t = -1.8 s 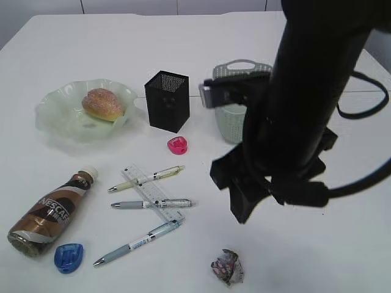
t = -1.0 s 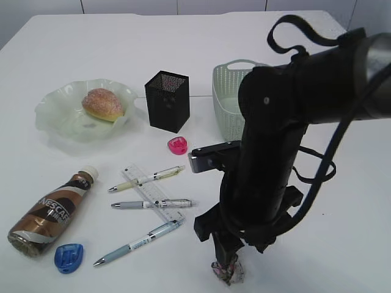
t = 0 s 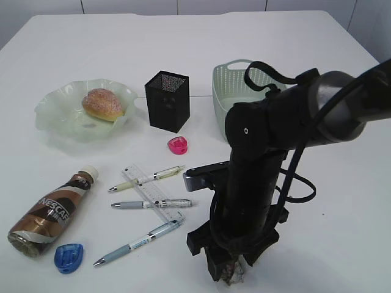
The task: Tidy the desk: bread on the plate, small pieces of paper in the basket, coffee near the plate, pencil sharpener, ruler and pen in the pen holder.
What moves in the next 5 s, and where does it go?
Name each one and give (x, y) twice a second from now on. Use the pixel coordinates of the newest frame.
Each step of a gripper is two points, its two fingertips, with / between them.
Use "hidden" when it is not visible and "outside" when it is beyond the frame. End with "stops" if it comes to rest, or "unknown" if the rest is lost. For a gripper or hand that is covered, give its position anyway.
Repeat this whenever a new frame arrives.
crumpled paper ball: (227, 267) (229, 269) (231, 271) (233, 254) (233, 159) (233, 65) (241, 89) hidden hidden hidden hidden
robot's left gripper: outside outside outside outside outside outside outside outside outside outside outside/(30, 135)
robot's right gripper: (215, 277)/(245, 264) (215, 278)/(245, 265) (222, 273)/(235, 267) (230, 265)/(231, 265) (209, 168)/(210, 168) (234, 56)/(234, 56) (250, 93)/(250, 93) (234, 85)/(257, 84) (241, 74)/(266, 73) (258, 23)/(287, 22) (320, 24)/(358, 23)

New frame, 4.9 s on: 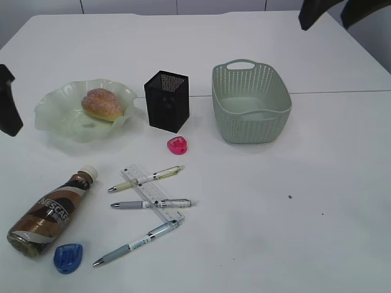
brown Nescafe coffee bottle: (51, 213) (51, 213) (51, 213) (51, 213) (51, 212) (34, 206) (12, 198) hidden (12, 122) (34, 124) (53, 132)
robot's left gripper: outside/(11, 128) (46, 167)/(74, 174) (49, 186)/(75, 194) (54, 195)/(80, 203) (60, 202)/(74, 206) (59, 192)/(72, 195) outside/(9, 170) outside outside/(5, 91) (30, 112)/(44, 112) (52, 119)/(65, 120)
robot's right gripper: (304, 24)/(340, 22) (343, 12)/(383, 11) (345, 13)/(385, 11) (351, 13)/outside (352, 13)/outside (355, 13)/outside (355, 12)/outside (355, 12)/outside (364, 11)/outside (373, 10)/outside (381, 8)/outside

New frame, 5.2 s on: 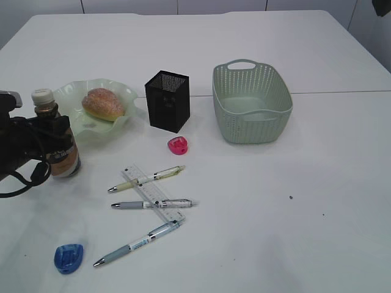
brown Nescafe coffee bottle: (57, 136) (64, 138) stops
robot's left gripper: (53, 121)/(66, 122) (59, 123)/(73, 124) (58, 121)/(78, 123) (52, 103)/(73, 106) (32, 85)/(56, 89) outside/(10, 125) outside outside/(26, 240) (38, 257)/(76, 251) (50, 243)/(85, 240) (45, 249)/(80, 247)
robot's right gripper: (382, 8)/outside (382, 8)/outside (382, 8)/outside (382, 8)/outside (382, 8)/outside (382, 8)/outside (375, 9)/outside (363, 11)/outside (359, 12)/outside (356, 12)/outside (356, 12)/outside

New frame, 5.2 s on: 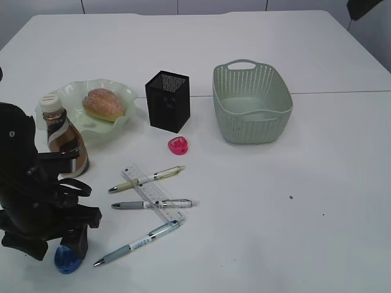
blue pencil sharpener: (68, 258) (68, 258) (68, 258) (73, 238) (78, 215) (89, 182) (124, 113) (156, 82) (167, 73) (168, 76) (165, 78)
robot's left gripper: (45, 255)/(80, 253) (44, 258)/(79, 257) (46, 261)/(80, 260) (52, 261)/(74, 261) (53, 251)/(73, 251) (80, 183)/(98, 184) (117, 112)/(134, 112) (151, 80)/(165, 79) (160, 69)/(173, 69) (165, 74)/(177, 75) (159, 76)/(171, 77)
robot's right gripper: (356, 12)/outside (356, 12)/outside (356, 12)/outside (356, 12)/outside (356, 12)/outside (356, 12)/outside (356, 12)/outside (360, 12)/outside (369, 11)/outside (372, 10)/outside (372, 10)/outside

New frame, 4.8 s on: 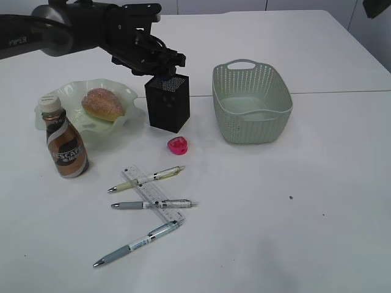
blue pencil sharpener: (166, 76) (164, 80) (165, 85) hidden hidden hidden hidden hidden hidden hidden hidden
robot's left gripper: (159, 72)/(171, 72) (158, 77)/(172, 77) (157, 76)/(173, 77) (155, 80)/(172, 80) (147, 63)/(166, 64) (149, 83)/(169, 82) (162, 99)/(185, 100) (156, 119)/(179, 122) (160, 132)/(180, 138) (167, 128)/(187, 134) (170, 127)/(189, 134)

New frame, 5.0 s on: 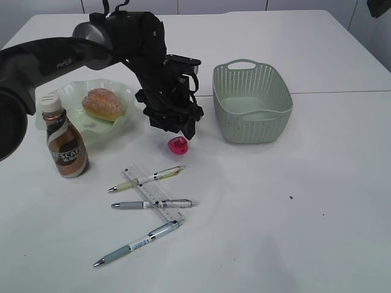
pink pencil sharpener: (178, 145) (178, 145) (178, 145) (178, 145) (178, 146) (178, 147) (177, 148) (175, 150) (173, 149) (172, 138) (170, 115)
robot's left gripper: (170, 128)/(189, 135) (170, 137)/(189, 143) (172, 137)/(190, 144) (173, 136)/(192, 143) (173, 140)/(191, 147) (173, 141)/(190, 147) (173, 145)/(187, 150) (171, 149)/(185, 154) (168, 147)/(182, 152) (169, 134)/(183, 139) (167, 112)/(182, 117)

